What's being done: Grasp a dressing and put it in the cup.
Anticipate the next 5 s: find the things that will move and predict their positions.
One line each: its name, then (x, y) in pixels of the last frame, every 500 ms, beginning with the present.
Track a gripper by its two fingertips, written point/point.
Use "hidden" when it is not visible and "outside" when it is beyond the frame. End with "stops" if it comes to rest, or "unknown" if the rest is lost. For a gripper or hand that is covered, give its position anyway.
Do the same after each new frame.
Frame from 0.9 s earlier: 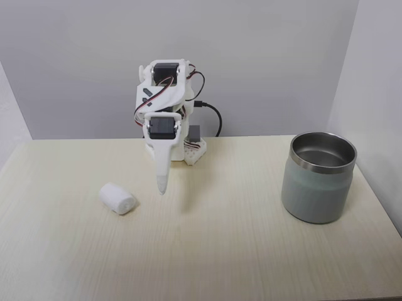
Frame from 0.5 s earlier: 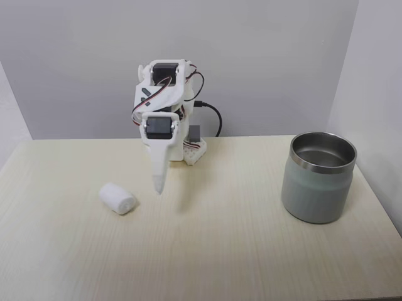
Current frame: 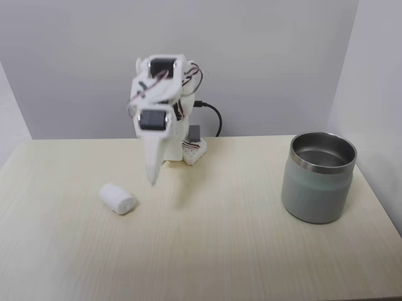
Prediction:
white gauze roll: (117, 198) (117, 198) (117, 198) (116, 197) (115, 196) (114, 194) (139, 177) (202, 135) (265, 101) (315, 98) hidden
white robot gripper: (153, 185)/(154, 180) (130, 195)/(145, 184) (107, 205)/(137, 188) (95, 210)/(131, 190) (101, 207)/(129, 190) (108, 204)/(126, 190) (139, 185)/(148, 175) (210, 142)/(206, 134) (279, 106)/(264, 102) (333, 101)/(311, 102) (345, 102)/(310, 110)

